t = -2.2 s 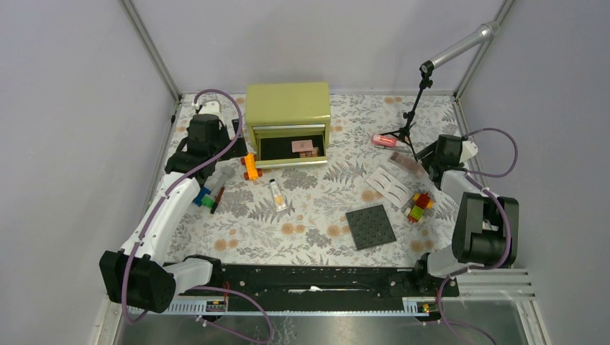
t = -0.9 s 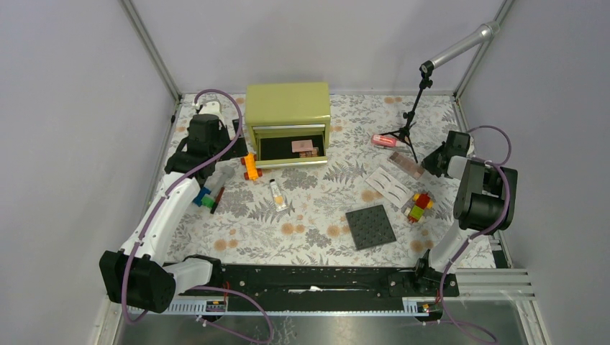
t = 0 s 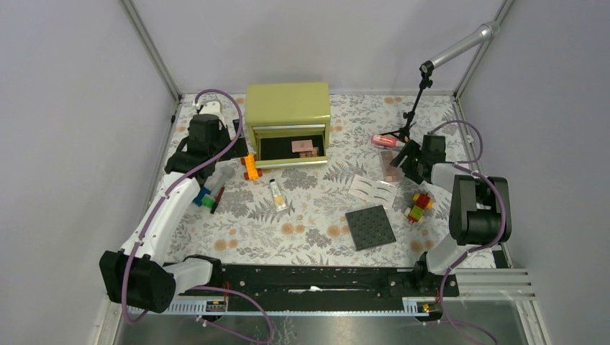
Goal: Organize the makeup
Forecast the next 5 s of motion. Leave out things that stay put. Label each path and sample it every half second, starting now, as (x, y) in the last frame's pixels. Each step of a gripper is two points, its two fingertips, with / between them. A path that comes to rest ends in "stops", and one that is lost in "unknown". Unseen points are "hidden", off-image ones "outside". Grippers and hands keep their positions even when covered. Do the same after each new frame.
pink-brown eyeshadow palette: (389, 167) (390, 167) (391, 166) (383, 168) (364, 169) (341, 154) (311, 144) (293, 145) (293, 149) stops
white eyebrow stencil card: (373, 191) (373, 191) (373, 191) (369, 194) (365, 200) stops
robot's left gripper: (215, 149)/(244, 144) (216, 149)/(244, 144) (216, 149)/(245, 144) (216, 149)/(244, 144) (216, 149)/(245, 144) (216, 149)/(245, 144) (209, 149)/(238, 143) (199, 146)/(229, 138) stops
robot's right gripper: (391, 163)/(405, 174) (382, 166)/(401, 171) (381, 170)/(401, 171) (382, 170)/(397, 170) (356, 180)/(369, 179) (345, 165)/(356, 162) (313, 160)/(321, 150) (298, 147)/(303, 134) (302, 160)/(304, 147) (301, 156)/(303, 143) (302, 156)/(304, 142)

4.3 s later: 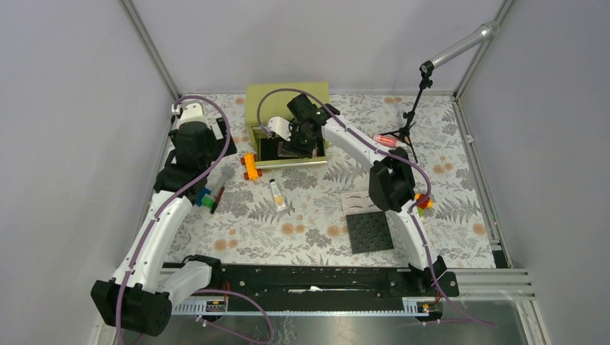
red lip gloss with black cap: (217, 199) (217, 199) (217, 199) (217, 199) (217, 199) (217, 199) (218, 199) (219, 199) (222, 201) (228, 203) (236, 206)
robot's left gripper: (198, 146)/(228, 138) (198, 146)/(228, 138) (197, 146)/(228, 138) (197, 146)/(227, 138) (203, 155)/(232, 146) (221, 188)/(243, 175) (212, 195)/(231, 182) (211, 199)/(230, 187) (220, 193)/(234, 184) (227, 191)/(243, 180) (239, 198)/(253, 189)
robot's right gripper: (301, 157)/(303, 143) (302, 156)/(304, 142) (303, 156)/(305, 140) (301, 153)/(305, 135) (290, 135)/(306, 123) (305, 163)/(321, 155) (305, 167)/(321, 159) stops

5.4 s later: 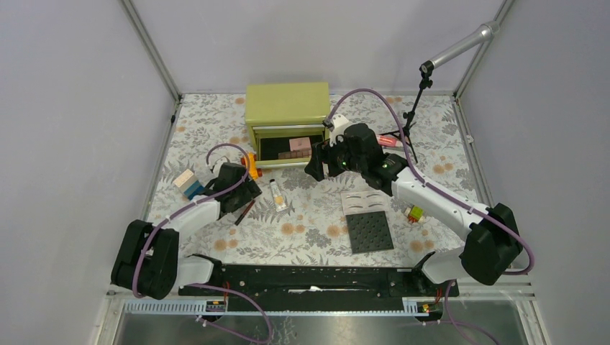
red lip gloss with black cap: (245, 212) (253, 216) (266, 224) (272, 227) (272, 230) hidden hidden hidden hidden hidden hidden
robot's left gripper: (243, 203)/(259, 192) (238, 209)/(256, 199) (250, 219)/(272, 213) (268, 221)/(282, 220) (276, 221)/(279, 221) (284, 183)/(287, 183) (289, 149)/(291, 150) (297, 139)/(299, 141) (291, 142)/(294, 147) (291, 138)/(296, 148) (291, 127)/(310, 138)
robot's right gripper: (305, 170)/(322, 161) (305, 174)/(322, 167) (306, 183)/(323, 179) (306, 183)/(324, 179) (311, 178)/(331, 173) (322, 173)/(343, 169) (360, 162)/(386, 160) (381, 166)/(409, 166) (383, 167)/(411, 167) (380, 168)/(408, 170) (354, 177)/(382, 175)

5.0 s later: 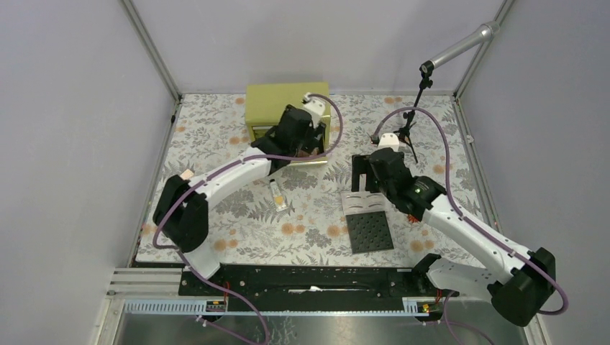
white and yellow cream tube: (277, 195) (277, 195) (278, 195) (277, 196) (275, 196) hidden hidden (293, 205) stops
robot's left gripper: (290, 126)/(309, 136) (266, 148)/(293, 148) (269, 187)/(294, 182) (263, 198)/(284, 192) (270, 192)/(275, 191) (288, 171)/(294, 172) (295, 147)/(303, 156) (289, 121)/(302, 134) (277, 171)/(300, 174) (273, 203)/(295, 202) (287, 205)/(296, 205)
robot's right gripper: (354, 177)/(381, 175) (361, 181)/(386, 187) (372, 183)/(395, 191) (371, 181)/(393, 189) (370, 181)/(392, 189) (368, 182)/(389, 189) (365, 181)/(386, 187) stops

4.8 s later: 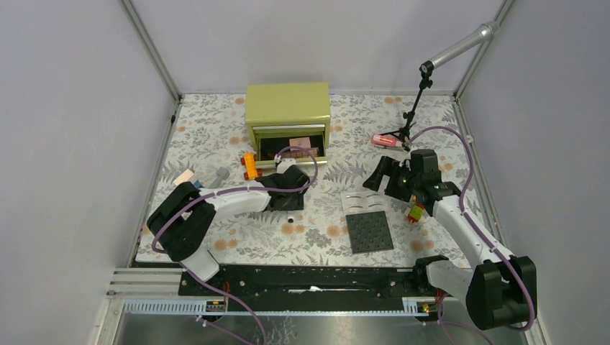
robot's left gripper: (283, 205)/(298, 204) (287, 204)/(293, 205) (280, 198)/(300, 201) (278, 204)/(297, 208) (286, 206)/(293, 207) (286, 189)/(291, 191) (294, 154)/(298, 158) (286, 135)/(292, 143) (287, 132)/(297, 145) (304, 141)/(323, 150) (327, 191)/(347, 194)
robot's right gripper: (364, 184)/(384, 192) (363, 184)/(383, 191) (363, 184)/(383, 191) (362, 184)/(382, 191) (361, 184)/(381, 191) (361, 184)/(381, 191) (361, 186)/(381, 193) (362, 186)/(381, 193) (362, 186)/(382, 193) (367, 188)/(388, 196) (373, 193)/(395, 201)

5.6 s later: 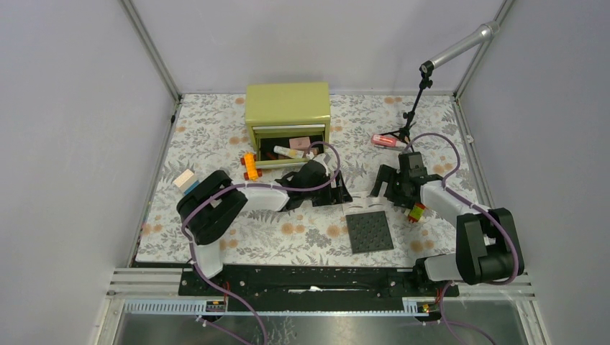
robot's right gripper: (371, 195)/(393, 203) (363, 191)/(383, 198) (357, 189)/(376, 196) (357, 188)/(375, 196) (356, 190)/(374, 198) (357, 194)/(374, 202) (358, 194)/(374, 202) (361, 194)/(379, 203) (374, 197)/(397, 206) (365, 192)/(386, 201) (356, 190)/(373, 200)

